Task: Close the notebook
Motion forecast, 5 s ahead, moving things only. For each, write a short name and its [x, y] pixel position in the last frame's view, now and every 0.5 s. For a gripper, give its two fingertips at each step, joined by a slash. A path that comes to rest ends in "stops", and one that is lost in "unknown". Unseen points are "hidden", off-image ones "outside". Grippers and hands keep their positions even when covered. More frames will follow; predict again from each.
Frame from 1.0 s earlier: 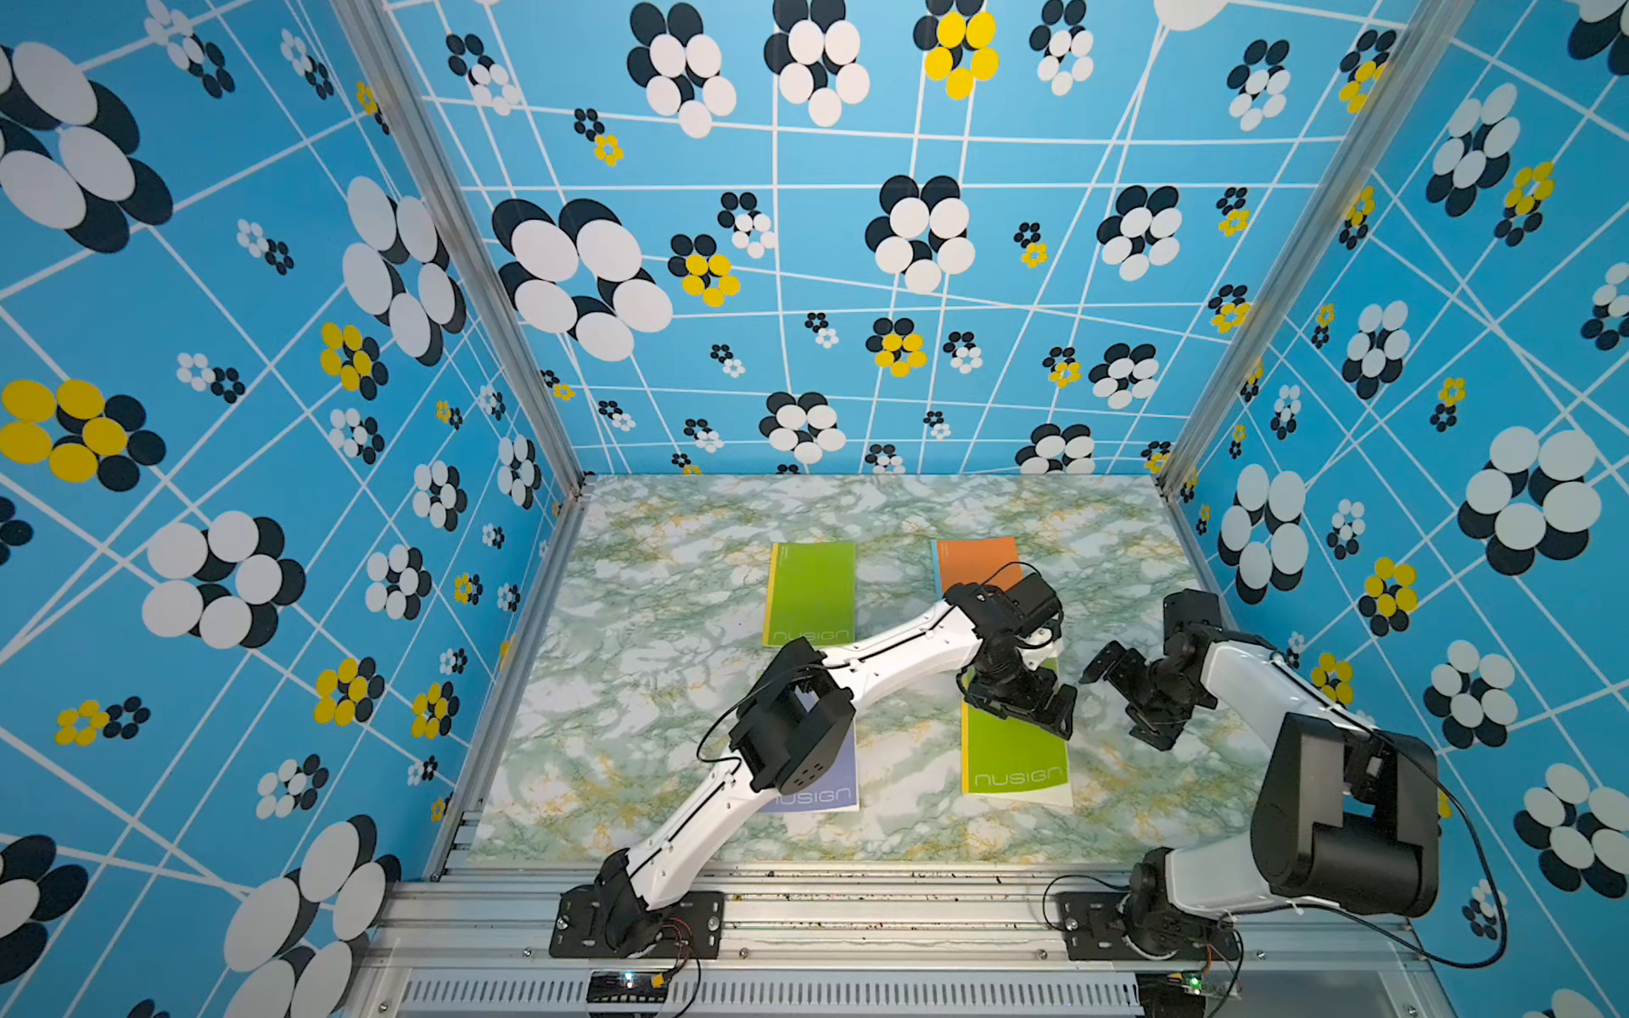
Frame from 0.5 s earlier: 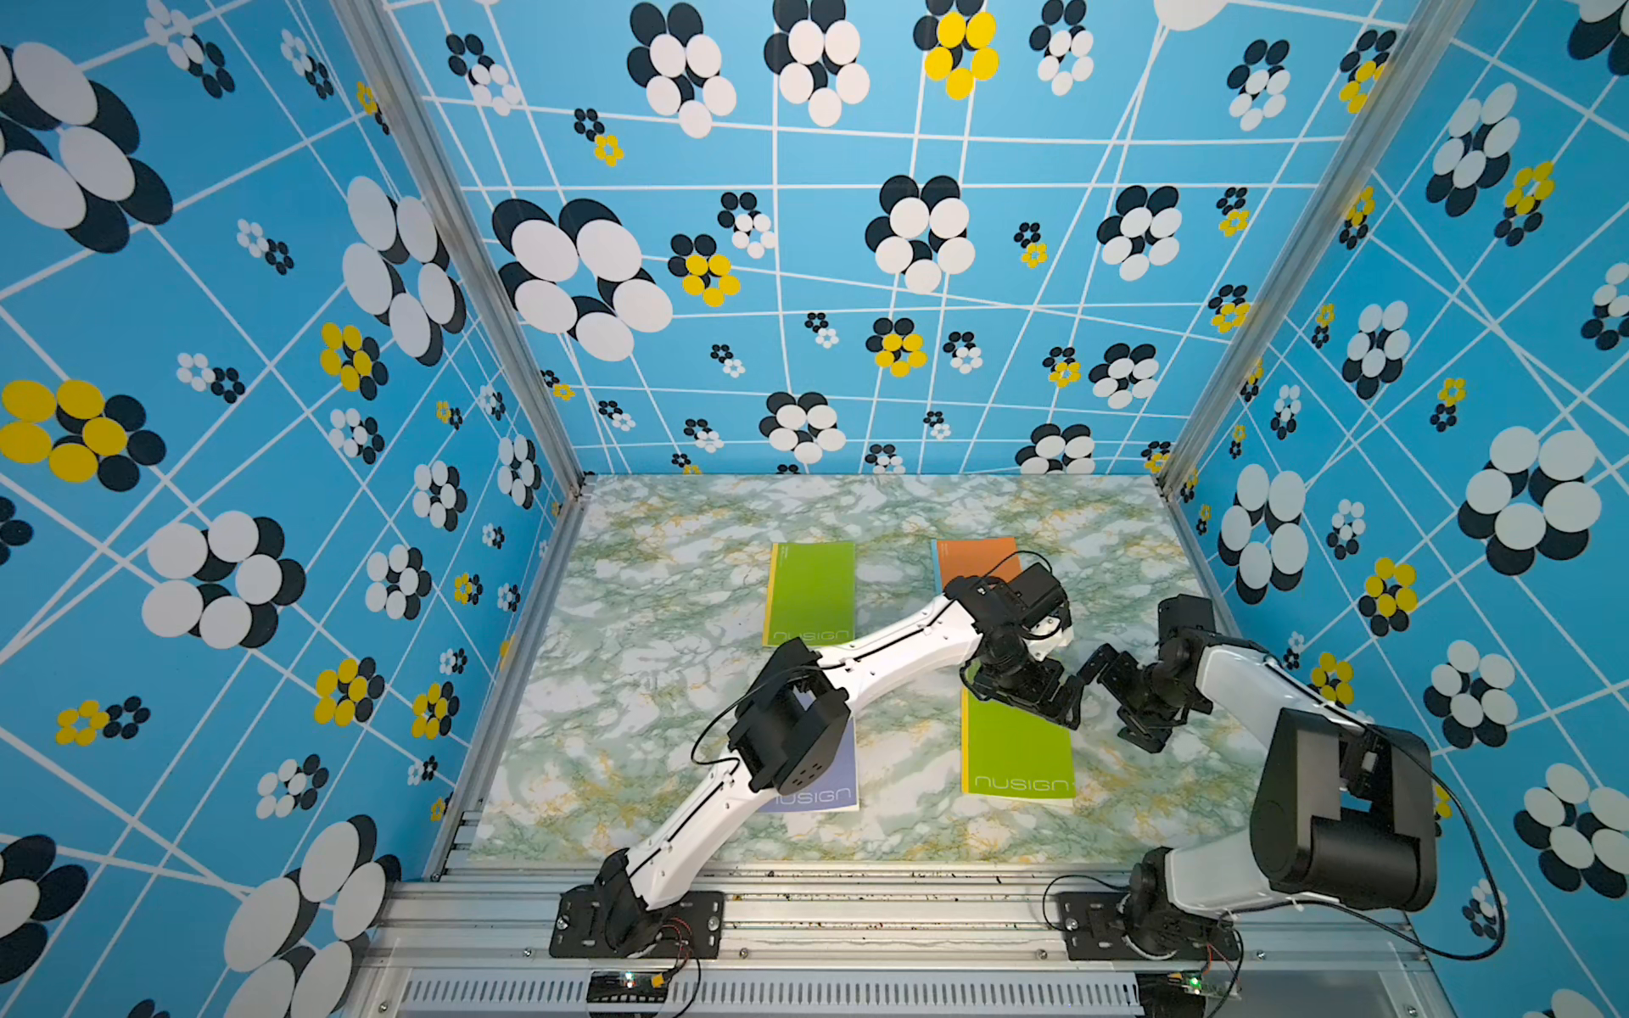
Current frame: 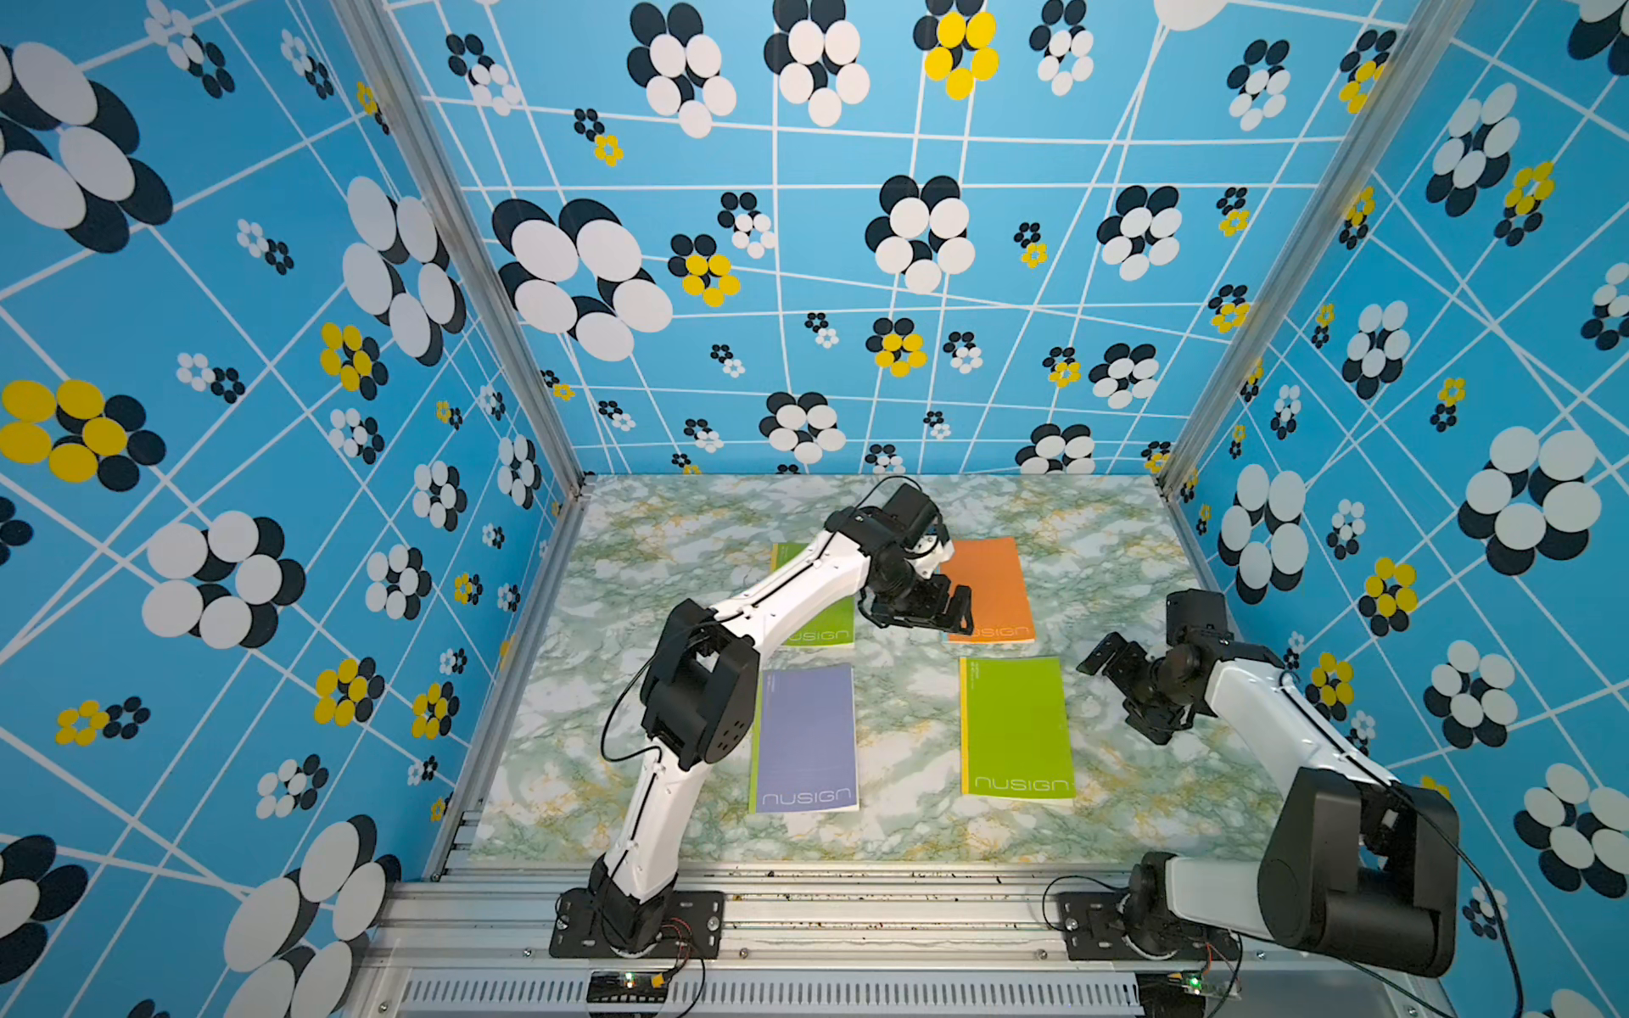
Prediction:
robot's left gripper: [917, 624]/[972, 632] [841, 621]/[895, 619] [767, 613]/[819, 601] [730, 609]/[780, 591] [699, 603]/[749, 583] [637, 630]/[687, 606] [614, 616]/[667, 598] [664, 620]/[723, 622] [658, 604]/[718, 607] stops
robot's right gripper: [1080, 668]/[1127, 718] [1043, 678]/[1090, 723] [1023, 674]/[1070, 715] [1008, 666]/[1055, 704] [1011, 664]/[1060, 701] [1054, 586]/[1107, 615] [1099, 609]/[1166, 634] [1092, 617]/[1159, 636] [1066, 615]/[1129, 625] stops

